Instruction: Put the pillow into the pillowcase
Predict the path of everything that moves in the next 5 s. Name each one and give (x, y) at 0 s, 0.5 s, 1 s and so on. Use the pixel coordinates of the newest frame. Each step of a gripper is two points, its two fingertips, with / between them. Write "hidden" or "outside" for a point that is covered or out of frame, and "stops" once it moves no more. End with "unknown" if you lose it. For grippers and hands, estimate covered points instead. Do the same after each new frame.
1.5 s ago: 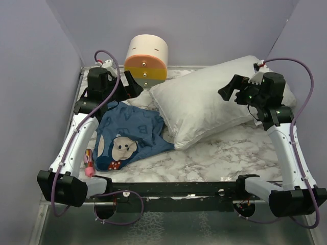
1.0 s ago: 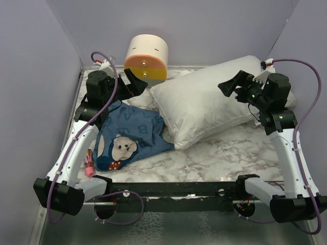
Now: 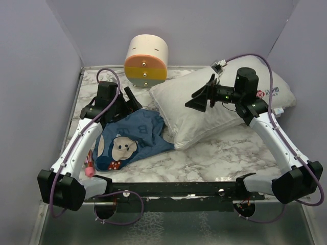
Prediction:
blue printed pillowcase: (128, 134) (128, 134) (128, 134) (133, 126) (132, 120) (134, 115) (152, 96) (161, 92) stops
robot's left gripper: (127, 114)/(141, 106) (118, 123)/(135, 119) (126, 135)/(127, 135) (128, 97)/(128, 97) (134, 84)/(134, 84) (136, 75)/(136, 75) (134, 81)/(150, 85) (132, 114)/(145, 126) (137, 112)/(149, 118) (145, 116)/(145, 116) (135, 104)/(135, 104)
robot's right gripper: (186, 104)/(191, 95) (178, 113)/(183, 103) (174, 116)/(178, 106) (164, 123)/(167, 109) (151, 111)/(163, 100) (153, 83)/(154, 83) (174, 33)/(175, 33) (191, 27)/(192, 26) (192, 28)/(194, 28) (193, 30)/(194, 29) (186, 30)/(187, 30)

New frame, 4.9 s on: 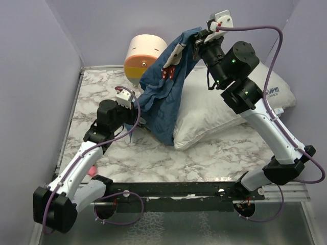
blue printed pillowcase: (162, 92) (156, 96) (149, 101) (141, 108) (132, 125) (125, 139) (125, 139) (121, 132) (117, 125) (116, 128) (115, 129)
robot's left gripper: (139, 111)/(139, 111) (87, 57)/(87, 57) (50, 53)/(50, 53) (72, 109)/(72, 109) (70, 152)/(79, 134) (119, 108)/(139, 107) (119, 131)/(134, 124) (128, 109)/(128, 109) (83, 47)/(90, 28) (98, 110)/(111, 100) (127, 127)/(141, 121)
robot's right gripper: (189, 31)/(190, 30) (180, 14)/(181, 13) (180, 8)/(182, 7) (122, 21)/(124, 19) (111, 99)/(123, 88) (148, 99)/(158, 79) (171, 120)/(183, 105) (171, 121)/(184, 107) (166, 119)/(177, 105) (156, 136)/(163, 125) (152, 140)/(158, 129)

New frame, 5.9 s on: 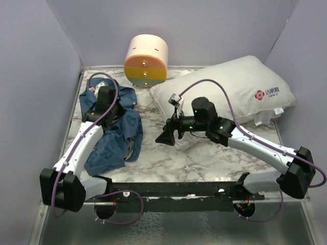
blue printed pillowcase: (112, 125) (123, 117) (122, 112) (121, 114) (131, 117) (145, 120) (158, 122) (160, 123) (160, 123) (156, 121) (151, 119)
robot's left gripper: (124, 110)/(124, 110) (120, 93)/(120, 93) (113, 83)/(113, 83) (110, 84)/(110, 84) (111, 85)/(111, 85) (107, 92)/(119, 88) (116, 87)/(130, 85) (129, 106)/(140, 97) (142, 101)/(151, 88) (146, 96)/(147, 94) (129, 88)/(129, 88)
robot's right gripper: (156, 140)/(162, 129) (145, 136)/(152, 123) (144, 119)/(153, 101) (137, 103)/(146, 88) (136, 98)/(138, 95) (157, 68)/(157, 67) (214, 98)/(215, 98) (214, 123)/(214, 123) (209, 124)/(210, 124) (207, 122)/(208, 121) (198, 117)/(198, 116)

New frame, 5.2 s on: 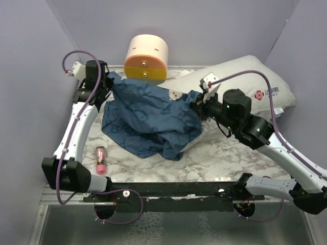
blue printed pillowcase: (149, 118) (120, 102) (100, 97) (112, 130) (120, 142) stops
white pillow: (219, 101) (219, 101) (219, 101) (219, 101) (219, 101) (219, 101) (219, 101) (221, 101) (225, 102) (228, 102) (227, 103)
robot's left gripper: (109, 80)/(109, 80) (16, 55)/(16, 55) outside (26, 80)/(26, 80) (43, 92)/(46, 77) (79, 100)/(87, 86) (128, 105)/(141, 101) (122, 119)/(136, 111) (130, 122)/(141, 115) (133, 119)/(142, 114) (139, 114)/(139, 114)
robot's right gripper: (189, 103)/(190, 102) (167, 45)/(168, 44) (176, 39)/(177, 38) (150, 59)/(150, 58) (138, 76)/(150, 67) (150, 83)/(163, 66) (162, 109)/(174, 94) (169, 111)/(183, 100) (192, 105)/(193, 104) stops

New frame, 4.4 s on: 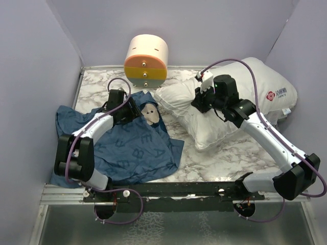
white pillow: (228, 102) (227, 103) (225, 105) (223, 108) (220, 109) (220, 107) (220, 106) (221, 106) (221, 107) (220, 109) (220, 110)
robot's left gripper: (133, 119)/(142, 114) (139, 116)/(139, 116) (138, 109)/(138, 109) (139, 120)/(139, 120) (139, 121)/(139, 121) (138, 129)/(138, 129) (126, 116)/(135, 114) (133, 124)/(144, 121) (135, 127)/(136, 127) (135, 115)/(135, 115) (138, 115)/(138, 115)
robot's right gripper: (191, 103)/(192, 102) (191, 105)/(191, 104) (188, 107)/(189, 106) (185, 116)/(185, 115) (179, 121)/(179, 120) (176, 106)/(177, 106) (179, 114)/(180, 113) (179, 114)/(180, 113) (180, 115)/(180, 114) (177, 118)/(179, 115) (158, 112)/(164, 97)

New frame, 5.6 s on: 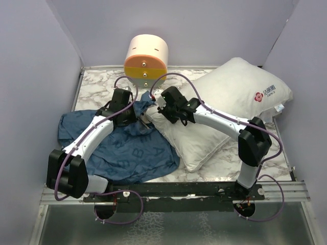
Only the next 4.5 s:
white pillow: (219, 111) (219, 112) (213, 112) (208, 110) (205, 111) (205, 111) (205, 111) (205, 110) (205, 108) (205, 107)
robot's left gripper: (137, 119)/(137, 119) (139, 110)/(139, 110) (147, 104)/(147, 104) (141, 98)/(147, 96) (123, 107)/(136, 102) (137, 134)/(141, 130) (146, 144)/(148, 142) (152, 142)/(156, 140) (157, 137)/(161, 135) (157, 137)/(162, 134)
robot's right gripper: (168, 118)/(169, 116) (164, 115)/(164, 114) (157, 110)/(157, 109) (150, 111)/(155, 104) (158, 127)/(162, 107) (173, 152)/(175, 133) (174, 152)/(179, 138) (174, 155)/(179, 142) (170, 177)/(173, 165) (169, 157)/(177, 148)

